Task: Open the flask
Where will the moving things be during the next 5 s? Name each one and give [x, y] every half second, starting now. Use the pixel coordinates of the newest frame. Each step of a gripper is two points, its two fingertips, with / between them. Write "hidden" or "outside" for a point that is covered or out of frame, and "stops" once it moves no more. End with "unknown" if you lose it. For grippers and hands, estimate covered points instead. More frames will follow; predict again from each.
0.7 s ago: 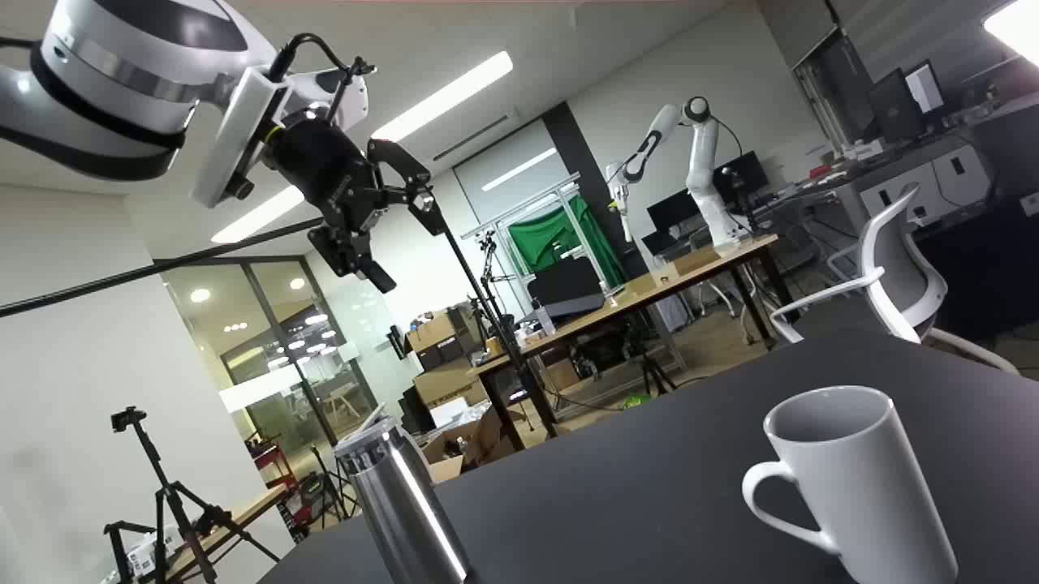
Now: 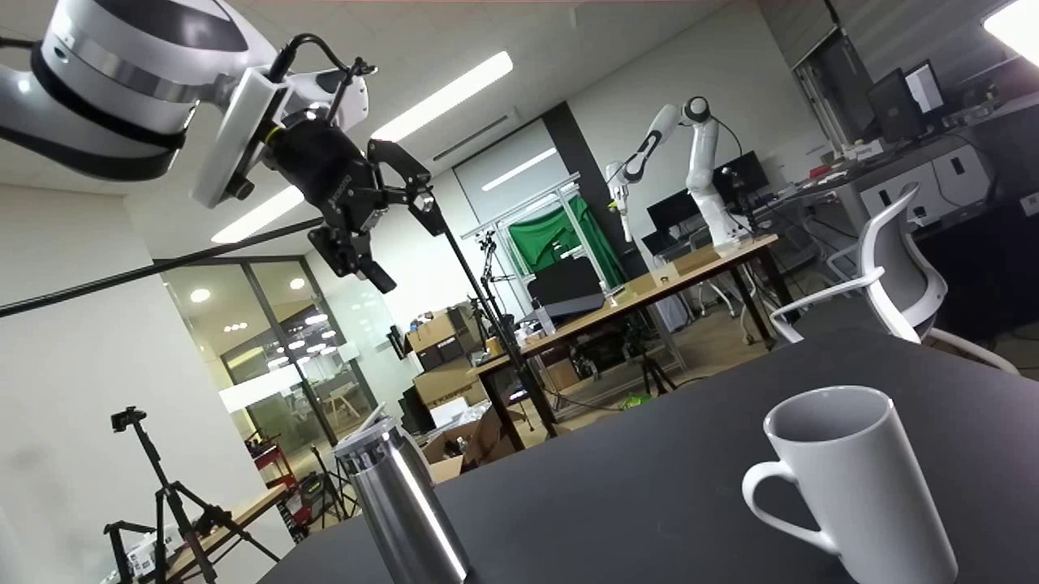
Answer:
gripper: [441, 236]/[394, 289] [441, 236]/[394, 289] [441, 239]/[393, 292] [427, 321]/[399, 341] [390, 352]/[389, 353] [367, 360]/[367, 360] [368, 365]/[368, 365] [370, 389]/[369, 389] [377, 409]/[377, 410] [382, 421]/[381, 422] [358, 422]/[357, 423]

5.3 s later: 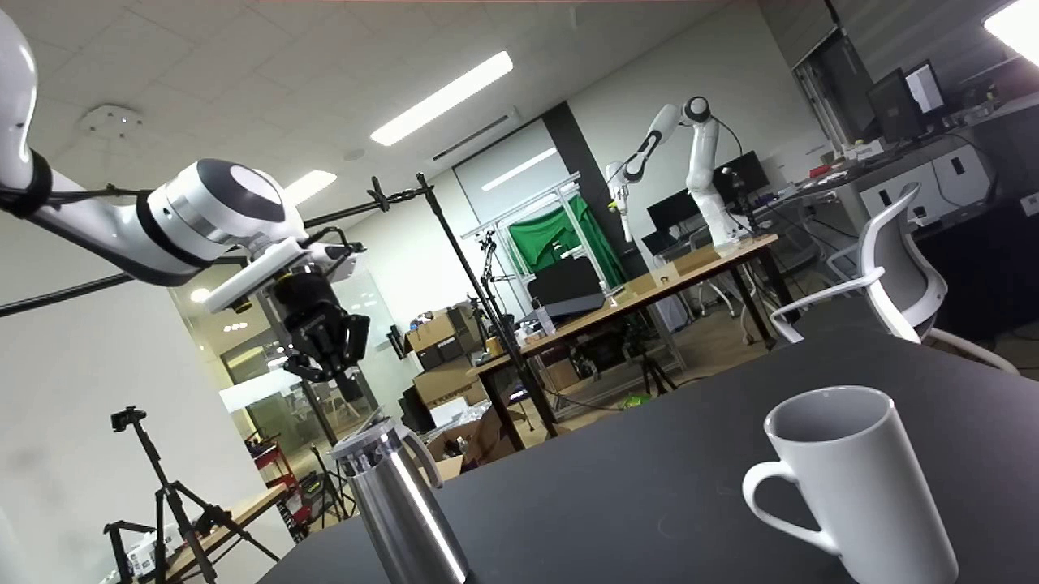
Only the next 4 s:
gripper: [356, 401]/[356, 401] [385, 383]/[385, 383] [389, 392]/[389, 392] [380, 400]/[380, 401] [381, 411]/[381, 412] [383, 418]/[383, 419] [378, 409]/[378, 410] [370, 362]/[343, 381] [371, 325]/[320, 361]

